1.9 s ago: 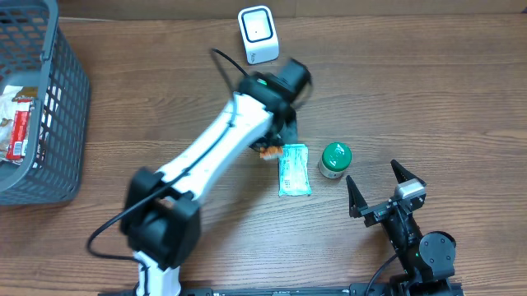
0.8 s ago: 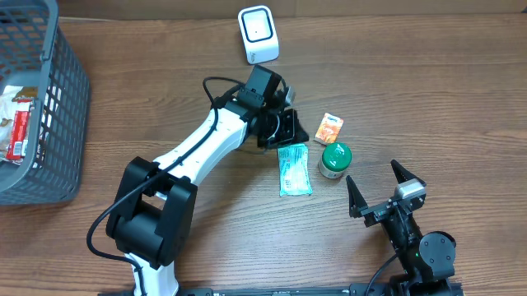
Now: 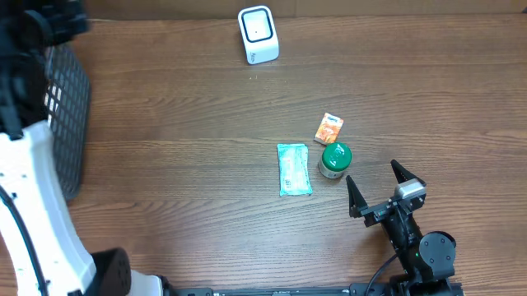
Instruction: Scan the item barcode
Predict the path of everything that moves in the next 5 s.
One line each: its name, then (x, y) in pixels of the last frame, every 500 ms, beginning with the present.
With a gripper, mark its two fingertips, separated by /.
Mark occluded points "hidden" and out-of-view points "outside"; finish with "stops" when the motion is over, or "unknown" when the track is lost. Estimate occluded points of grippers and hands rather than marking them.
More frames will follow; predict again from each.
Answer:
red stick packet: hidden (19, 130) (19, 130) (21, 131) (22, 132) hidden (6, 134) (20, 132) (20, 132) hidden (19, 136)
robot's left gripper: outside outside/(3, 69) outside/(37, 116) (21, 140)/(47, 131) (28, 135)/(34, 132) outside (6, 118)/(9, 117) (21, 128)/(25, 126) (11, 141)/(51, 129) (19, 147)/(44, 138) (32, 146)/(36, 144)

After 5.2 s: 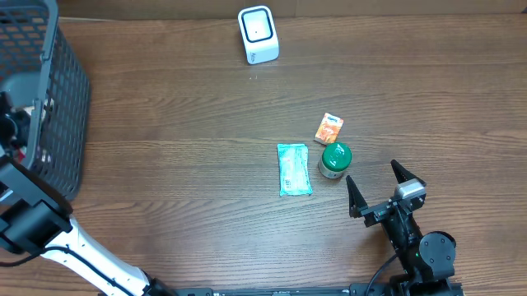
beige snack pouch: (16, 135) (38, 103) (60, 72) (123, 108) (196, 161) (215, 176) (209, 182) (202, 181) stops
red stick packet: (19, 136) (31, 110) (44, 83) (111, 115) (191, 162) (211, 176) (207, 181) stops
robot's left gripper: (26, 141)/(30, 139) outside (15, 52)/(18, 50) (163, 121)/(166, 120) (206, 166)/(208, 165) (215, 179)/(217, 179) (200, 189)/(231, 180) (196, 160)/(235, 152) (193, 152)/(235, 145) (205, 158)/(247, 149) (206, 159)/(248, 150)

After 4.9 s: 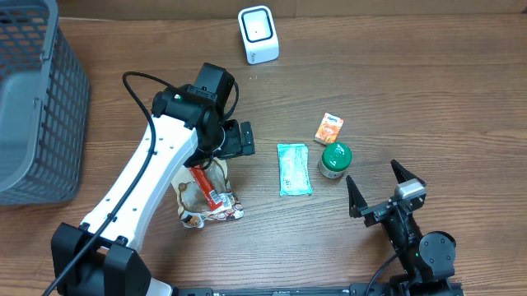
robot's right gripper: (350, 177)/(392, 162) (350, 177)/(391, 162) (359, 172)/(403, 161) (351, 176)/(394, 161) (356, 180)/(395, 164) (379, 141)/(427, 137) (344, 95)/(366, 99) (332, 106)/(348, 110) (328, 117)/(342, 123) (298, 122)/(313, 126) (293, 138)/(310, 142)

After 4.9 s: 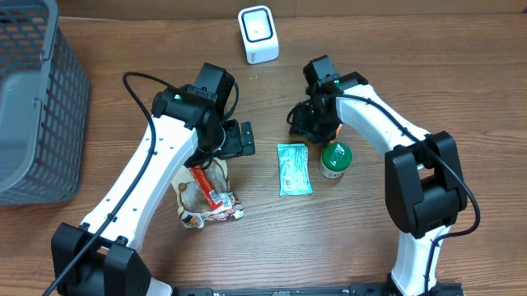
white jar with green lid: (335, 160) (337, 162) (338, 162) (338, 162) (338, 162) (338, 162) (334, 163) (327, 164) (320, 166) (310, 172) (299, 179)
robot's right gripper: (292, 134)/(308, 138) (299, 145)/(319, 148) (315, 136)/(356, 144) (321, 150)/(361, 159) (322, 157)/(356, 166) (324, 159)/(354, 167) (325, 163)/(353, 172) (326, 164)/(349, 172) (314, 165)/(338, 174) (290, 171)/(311, 185) (284, 174)/(304, 190)

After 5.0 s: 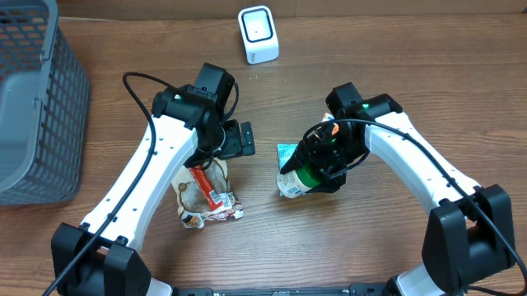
white jar with green lid: (299, 179) (299, 180) (298, 181) (294, 180) (290, 179) (290, 178) (292, 177) (294, 176) (297, 173) (302, 167) (315, 155)
robot's left gripper: (207, 159)/(248, 150) (141, 148)/(178, 127) (103, 156)/(137, 129) stops
robot's right gripper: (284, 174)/(304, 190) (284, 175)/(304, 190) (284, 177)/(304, 195) (276, 173)/(293, 194) (275, 172)/(292, 193) (276, 171)/(293, 192) (279, 168)/(295, 190) (280, 168)/(296, 190) (284, 168)/(301, 188) (289, 161)/(306, 180) (302, 149)/(322, 162)

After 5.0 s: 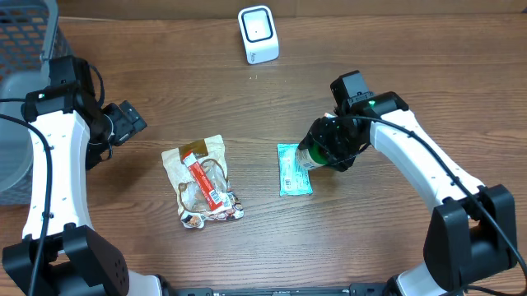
white jar with green lid: (315, 155) (315, 84) hidden (259, 4) (256, 2) (298, 24) (340, 46) (381, 67) (407, 114) (427, 152) (425, 155)
robot's right gripper: (302, 149)/(322, 162) (303, 75)/(328, 88) (282, 1)/(308, 5) (253, 10)/(276, 6) (250, 8)/(271, 5) (249, 15)/(270, 11) outside (371, 69)/(399, 75) (408, 143)/(430, 155) (417, 146)/(438, 160) (415, 146)/(440, 163)

